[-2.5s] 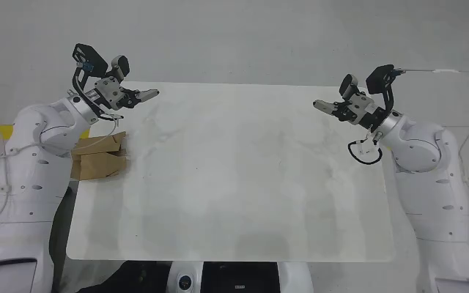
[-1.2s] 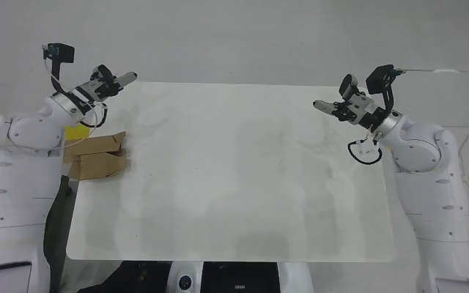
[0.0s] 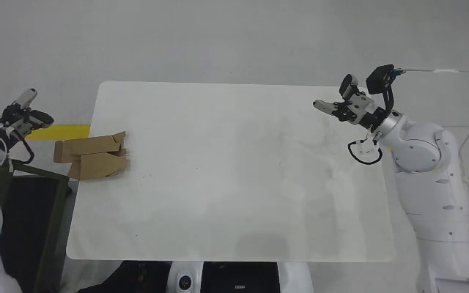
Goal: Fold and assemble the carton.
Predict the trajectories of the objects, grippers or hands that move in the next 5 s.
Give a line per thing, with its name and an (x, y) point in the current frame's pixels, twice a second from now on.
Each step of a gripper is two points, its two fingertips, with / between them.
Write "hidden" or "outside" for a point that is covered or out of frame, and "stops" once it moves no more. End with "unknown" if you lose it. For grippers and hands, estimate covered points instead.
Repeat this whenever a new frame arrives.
brown cardboard carton: (95, 155) (95, 155) (95, 155) (95, 155) (98, 152) (98, 134) (112, 113) (148, 115) (186, 140) (205, 155) (208, 162)
robot's left gripper: (47, 115)/(31, 89) (16, 135)/outside (40, 160)/(42, 134) (58, 166)/(57, 140) (60, 145)/(59, 141) (53, 118)/(53, 118) (63, 80)/(63, 80) (122, 78)/(122, 78) (181, 97)/(181, 97) (207, 118)/(207, 118) (207, 118)/(207, 118)
robot's right gripper: (314, 105)/(340, 80) (314, 105)/(340, 80) (314, 105)/(340, 80) (314, 105)/(340, 80) (314, 105)/(340, 80) (314, 105)/(340, 80) (314, 105)/(340, 80) (314, 105)/(340, 80) (314, 105)/(340, 80) (313, 105)/(339, 80) (283, 132)/(291, 111)

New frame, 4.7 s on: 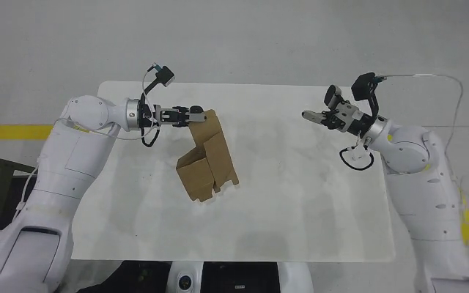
brown cardboard carton: (207, 159) (208, 167) (218, 172) (228, 172) (235, 172) (237, 174) (246, 149) (249, 137) (248, 132) (246, 128) (249, 159)
robot's left gripper: (207, 118)/(207, 118) (208, 119)/(208, 119) (225, 133)/(225, 133) (234, 130)/(234, 130) (238, 129)/(238, 129) (236, 123)/(236, 122) (222, 123)/(221, 130) (224, 135)/(226, 145) (230, 141)/(232, 145) (229, 145)/(229, 145) (230, 169)/(230, 169)
robot's right gripper: (302, 115)/(323, 91) (272, 141)/(275, 120) (252, 159)/(251, 143) (246, 171)/(241, 152) (235, 169)/(233, 163) (234, 167)/(234, 167) (247, 142)/(247, 142) (251, 121)/(251, 121) (251, 117)/(251, 117) (258, 115)/(256, 115) (286, 127)/(279, 129)

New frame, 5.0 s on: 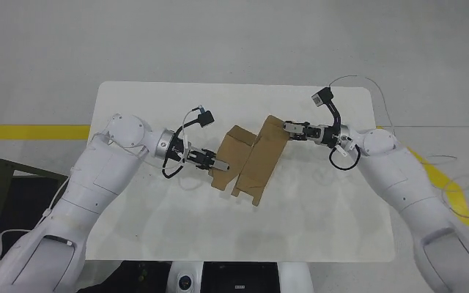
brown cardboard carton: (249, 159) (248, 172) (248, 173) (250, 165) (255, 145) (260, 128) (258, 127) (257, 129) stops
robot's left gripper: (230, 169)/(230, 169) (228, 178)/(228, 178) (228, 180)/(228, 180) (225, 175)/(228, 176) (220, 150)/(219, 153) (225, 142)/(221, 139) (225, 140)/(216, 136) (222, 130)/(216, 117) (222, 131)/(219, 117) (227, 129)/(227, 123) (226, 133)/(226, 127)
robot's right gripper: (286, 127)/(279, 129) (283, 153)/(275, 155) (269, 157)/(266, 157) (266, 153)/(266, 153) (276, 135)/(276, 135) (277, 122)/(277, 122) (275, 122)/(274, 122) (274, 123)/(274, 123) stops

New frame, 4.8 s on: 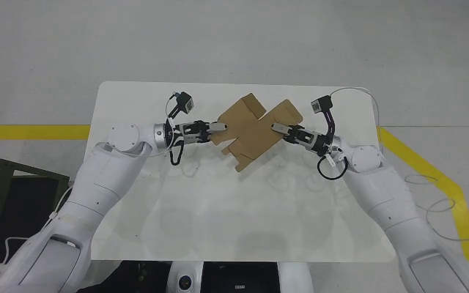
brown cardboard carton: (255, 131) (255, 132) (253, 132) (243, 134) (236, 148) (236, 158) (240, 161) (243, 165) (246, 165) (249, 164) (250, 163)
robot's left gripper: (226, 131)/(227, 126) (225, 133)/(226, 127) (226, 131)/(226, 130) (224, 128)/(224, 127) (221, 143)/(221, 143) (225, 154)/(225, 154) (229, 161)/(229, 161) (229, 162)/(229, 162) (228, 163)/(228, 163) (229, 165)/(229, 165) (226, 164)/(227, 161)
robot's right gripper: (271, 125)/(271, 125) (271, 126)/(271, 126) (271, 126)/(271, 126) (278, 125)/(277, 126) (295, 136)/(286, 132) (262, 161)/(257, 156) (257, 159)/(256, 155) (250, 159)/(248, 157) (245, 165)/(245, 163) (241, 164)/(241, 163) (241, 162)/(241, 162)

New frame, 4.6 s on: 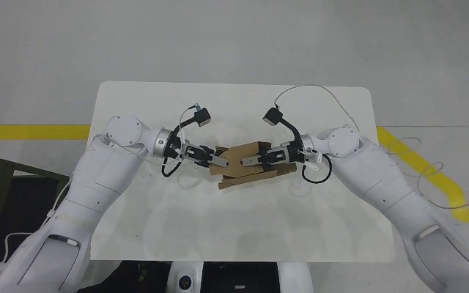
brown cardboard carton: (249, 164) (251, 163) (252, 161) (248, 160) (254, 151) (248, 163) (248, 164) (250, 157) (250, 146) (248, 135) (243, 135)
robot's left gripper: (229, 165)/(229, 165) (226, 164)/(225, 160) (227, 168)/(216, 158) (233, 163)/(226, 154) (230, 158)/(223, 150) (225, 155)/(222, 147) (226, 156)/(222, 149) (227, 157)/(225, 153) (229, 162)/(229, 158) (234, 166)/(233, 163) (233, 164)/(233, 160)
robot's right gripper: (241, 163)/(241, 163) (241, 161)/(241, 161) (241, 159)/(241, 159) (235, 160)/(235, 160) (243, 149)/(243, 149) (241, 162)/(241, 162) (236, 169)/(236, 169) (241, 154)/(241, 154) (245, 141)/(245, 141) (241, 133)/(241, 133) (235, 137)/(235, 137)

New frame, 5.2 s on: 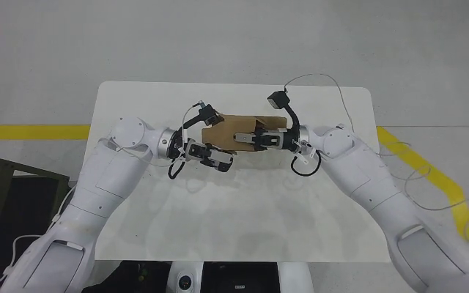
brown cardboard carton: (242, 133) (240, 133) (255, 136) (260, 140) (261, 143) (257, 144) (252, 147) (251, 144) (256, 137) (256, 135) (250, 141)
robot's left gripper: (232, 163)/(231, 159) (231, 163)/(230, 158) (216, 149)/(215, 144) (203, 141)/(214, 140) (208, 146)/(225, 147) (216, 145)/(231, 145) (217, 143)/(232, 143) (217, 143)/(231, 142) (216, 154)/(231, 155) (213, 147)/(228, 147) (217, 150)/(232, 151)
robot's right gripper: (234, 137)/(234, 137) (232, 136)/(232, 136) (253, 130)/(253, 130) (256, 140)/(256, 140) (258, 142)/(258, 142) (252, 144)/(252, 144) (246, 149)/(246, 149) (244, 149)/(244, 149) (255, 131)/(255, 131) (249, 138)/(249, 138) (243, 144)/(243, 144)

